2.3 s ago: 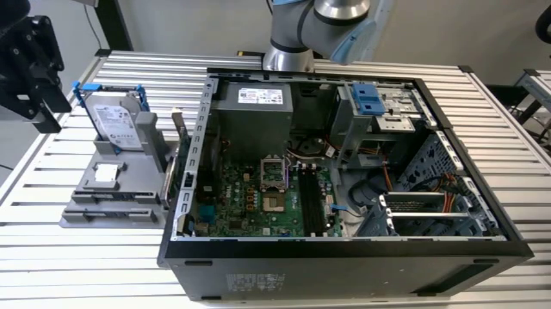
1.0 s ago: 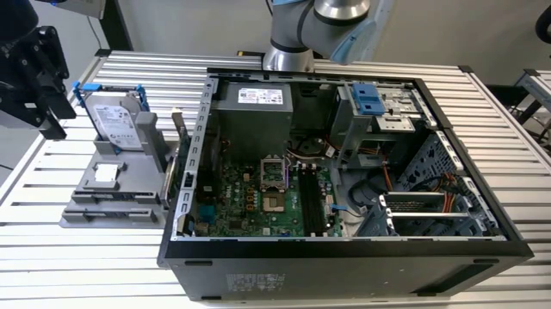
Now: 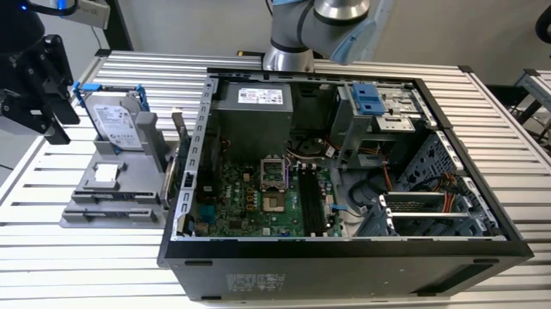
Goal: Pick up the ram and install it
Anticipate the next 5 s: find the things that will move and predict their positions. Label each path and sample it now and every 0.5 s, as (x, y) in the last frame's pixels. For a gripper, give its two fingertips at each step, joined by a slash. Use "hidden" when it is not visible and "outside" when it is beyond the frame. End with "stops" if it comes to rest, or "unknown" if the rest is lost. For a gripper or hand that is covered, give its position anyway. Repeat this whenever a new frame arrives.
gripper: (73, 102)/(48, 151) (77, 107)/(51, 156) (82, 111)/(51, 160) (84, 115)/(54, 164) (87, 120)/(58, 169) (89, 125)/(61, 174) (92, 130)/(64, 179) (94, 134)/(67, 182) (95, 136)/(68, 184) (97, 140)/(72, 188) (99, 144)/(75, 192)

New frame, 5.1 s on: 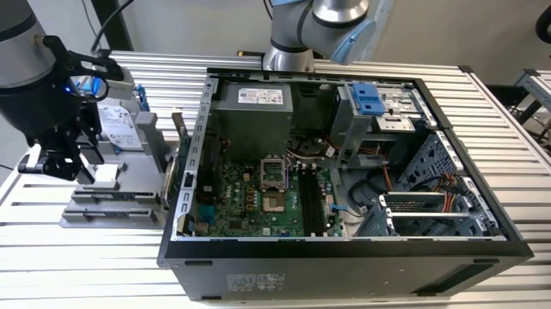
gripper: (100, 145)/(75, 192) (102, 149)/(78, 196) (104, 153)/(81, 200) (106, 158)/(83, 205) (106, 164)/(84, 212) (107, 170)/(86, 217) (109, 172)/(88, 220) (110, 175)/(90, 222) (112, 178)/(92, 225) (114, 181)/(94, 228) (115, 184)/(96, 230)

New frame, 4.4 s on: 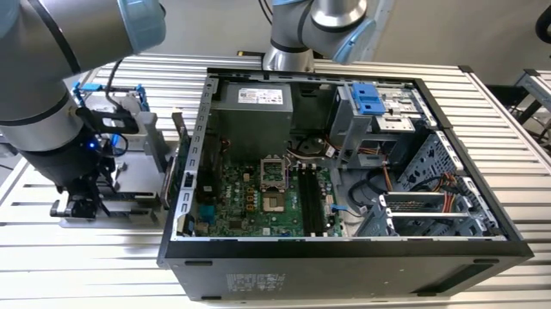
gripper: (113, 181)/(94, 227) (115, 183)/(96, 230) (116, 186)/(97, 231) (116, 187)/(98, 233) (117, 187)/(98, 233) (111, 213)/(111, 213) stops

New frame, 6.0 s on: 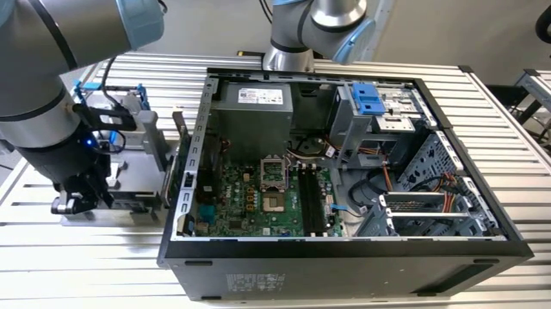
RAM stick: (103, 207) (100, 203) (97, 199) (94, 195) (91, 192) (88, 188) (84, 184) (81, 179) (78, 175) (76, 170) (71, 165)
gripper: (105, 205)/(105, 205) (103, 203)/(103, 203) (101, 199)/(101, 199) (98, 195)/(98, 195) (95, 191)/(95, 191) (92, 188)/(92, 188) (88, 183)/(88, 183) (85, 179)/(85, 179) (81, 174)/(81, 174) (78, 169)/(78, 169) (74, 164)/(74, 164)

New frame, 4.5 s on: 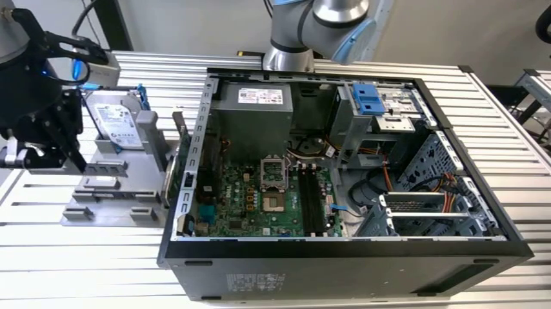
RAM stick: (76, 170) (71, 165) (68, 159) (64, 153) (60, 148) (57, 144) (54, 141) (54, 140) (51, 138) stops
gripper: (78, 169)/(78, 169) (74, 164)/(74, 164) (69, 158)/(69, 158) (65, 152)/(65, 152) (61, 146)/(61, 146) (57, 141)/(57, 141) (56, 139)/(56, 139) (56, 139)/(56, 139) (54, 137)/(54, 137) (50, 132)/(50, 132) (52, 132)/(52, 132)

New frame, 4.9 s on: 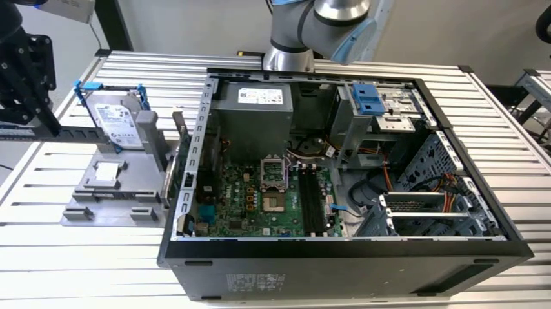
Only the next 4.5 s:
RAM stick: (47, 134) (64, 134) (82, 134) (98, 134) (110, 135) (122, 135) (131, 135) (141, 135) (151, 135) (162, 136)
gripper: (51, 132)/(51, 132) (66, 132)/(66, 132) (85, 132)/(85, 132) (104, 133)/(104, 133) (116, 133)/(116, 133) (127, 133)/(127, 133) (138, 133)/(138, 133) (147, 133)/(147, 133) (156, 133)/(156, 133) (167, 133)/(167, 133)

